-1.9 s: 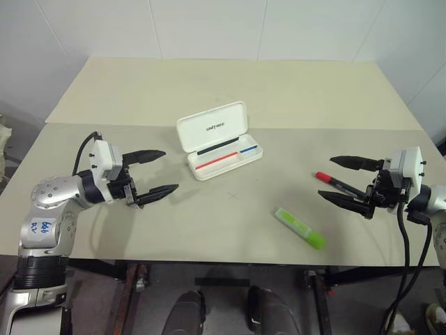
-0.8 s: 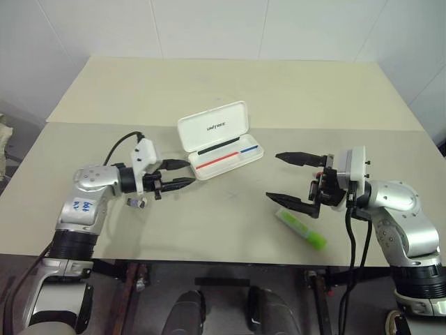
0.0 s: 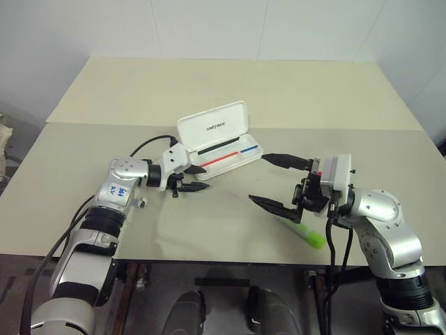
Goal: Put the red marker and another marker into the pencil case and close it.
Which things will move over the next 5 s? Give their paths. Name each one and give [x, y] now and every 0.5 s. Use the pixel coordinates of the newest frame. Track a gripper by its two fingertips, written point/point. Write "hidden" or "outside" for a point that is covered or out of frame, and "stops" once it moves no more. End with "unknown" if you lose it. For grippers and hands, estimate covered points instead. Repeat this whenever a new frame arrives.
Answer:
white pencil case: [220, 141] [220, 141] [228, 142] [233, 155] [238, 171] [243, 177] [243, 177] [243, 177] [238, 176] stops
left gripper: [206, 171]/[210, 186] [212, 172]/[215, 188] [211, 174]/[213, 180] [211, 188]/[213, 194] [212, 202]/[213, 208] [218, 202]/[214, 232] [220, 198]/[216, 229] [217, 176]/[216, 210] [212, 146]/[211, 182] [207, 133]/[208, 171] [204, 133]/[205, 171]
right gripper: [261, 156]/[248, 195] [260, 153]/[246, 192] [260, 161]/[252, 203] [279, 157]/[271, 198] [284, 158]/[276, 198] [285, 159]/[276, 200] [282, 158]/[272, 198] [301, 154]/[291, 190] [338, 164]/[326, 188] [343, 175]/[332, 191] [337, 181]/[332, 189]

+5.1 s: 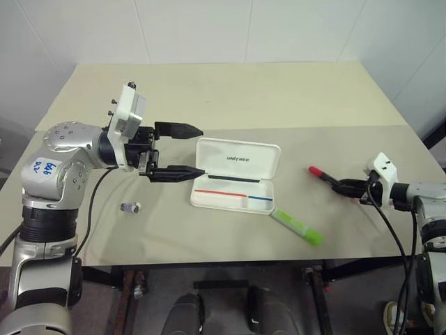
red-capped black marker: [334, 184] [283, 183] [243, 184] [223, 184] [218, 181] [222, 181] [224, 181] [225, 181] [220, 181] stops
green highlighter: [297, 227] [296, 227] [296, 227] [296, 227] [293, 226] [298, 227] [300, 228] [303, 220] [304, 195] [246, 181] [220, 189]
left gripper: [203, 133]/[205, 172] [187, 154]/[191, 187] [183, 166]/[188, 198] [183, 166]/[189, 199] [185, 165]/[192, 198] [198, 171]/[202, 206] [208, 177]/[209, 214] [206, 175]/[206, 212] [205, 174]/[206, 211] [183, 176]/[186, 210] [168, 175]/[174, 208]
right gripper: [336, 181]/[332, 188] [288, 180]/[285, 190] [248, 181]/[245, 192] [230, 180]/[228, 190] [218, 163]/[217, 192] [267, 176]/[259, 207] [306, 215]/[293, 241] [312, 221]/[305, 231] [315, 195]/[307, 206] [258, 178]/[253, 192] [230, 180]/[226, 199]

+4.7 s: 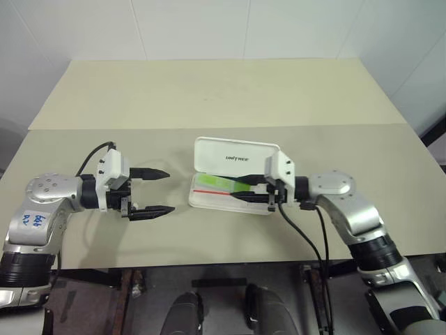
white pencil case: [234, 175] [232, 175] [230, 175] [228, 175] [227, 176] [226, 176] [226, 176] [225, 176] [223, 175] [223, 174] [227, 175]
red-capped black marker: [222, 181] [220, 181] [218, 181] [216, 181] [215, 182] [214, 182] [214, 182] [213, 182] [212, 181] [212, 180] [215, 180]
green highlighter: [223, 184] [218, 192] [213, 200] stops
small purple and white eraser: [127, 208] hidden hidden hidden hidden [118, 214] [118, 214] [118, 213] [118, 213] [120, 211] [140, 200]
left gripper: [170, 175]/[175, 208] [167, 174]/[174, 208] [164, 174]/[172, 207] [146, 179]/[157, 210] [120, 186]/[136, 213] [95, 193]/[116, 216] [108, 195]/[121, 220] [114, 199]/[121, 222] [118, 204]/[123, 219] [123, 208]/[126, 216] [144, 195]/[147, 204]
right gripper: [234, 179]/[230, 194] [227, 180]/[224, 202] [220, 181]/[217, 210] [225, 179]/[222, 209] [236, 179]/[233, 210] [248, 179]/[243, 212] [253, 181]/[246, 213] [256, 182]/[248, 214] [256, 181]/[248, 212] stops

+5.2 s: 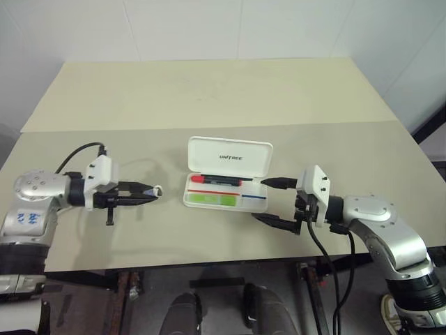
small purple and white eraser: [152, 193] [201, 184] [232, 192] [252, 194] [259, 198] [259, 201] stops
left gripper: [155, 188]/[158, 198] [202, 179]/[206, 189] [235, 187]/[238, 197] [255, 189]/[257, 198] [264, 186]/[265, 202] [268, 177]/[267, 204] [239, 161]/[239, 195] [168, 136]/[178, 160] [176, 150]/[176, 153] [189, 146]/[190, 149] [206, 142]/[206, 147]
right gripper: [260, 182]/[252, 214] [286, 188]/[273, 220] [299, 191]/[283, 222] [301, 192]/[284, 222] [300, 190]/[282, 221] [298, 189]/[280, 220] [297, 182]/[281, 214] [307, 162]/[294, 197] [321, 166]/[313, 199] [317, 164]/[308, 198] [313, 163]/[303, 197]

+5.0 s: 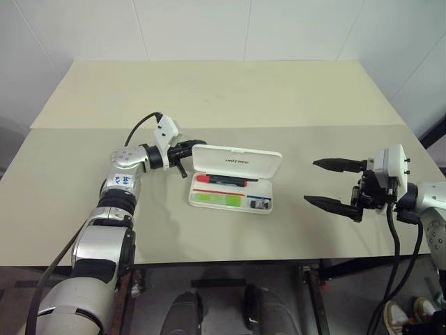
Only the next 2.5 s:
white pencil case: [234, 179] [233, 192] [231, 193] stops
left gripper: [206, 142]/[206, 147] [213, 172]/[213, 174] [225, 186]/[226, 189] [224, 187]/[224, 190] [182, 175]/[188, 192] [159, 164]/[171, 193]
right gripper: [313, 163]/[303, 197] [308, 162]/[298, 196] [302, 161]/[292, 195] [298, 161]/[288, 195] [306, 158]/[295, 190] [310, 154]/[300, 186]

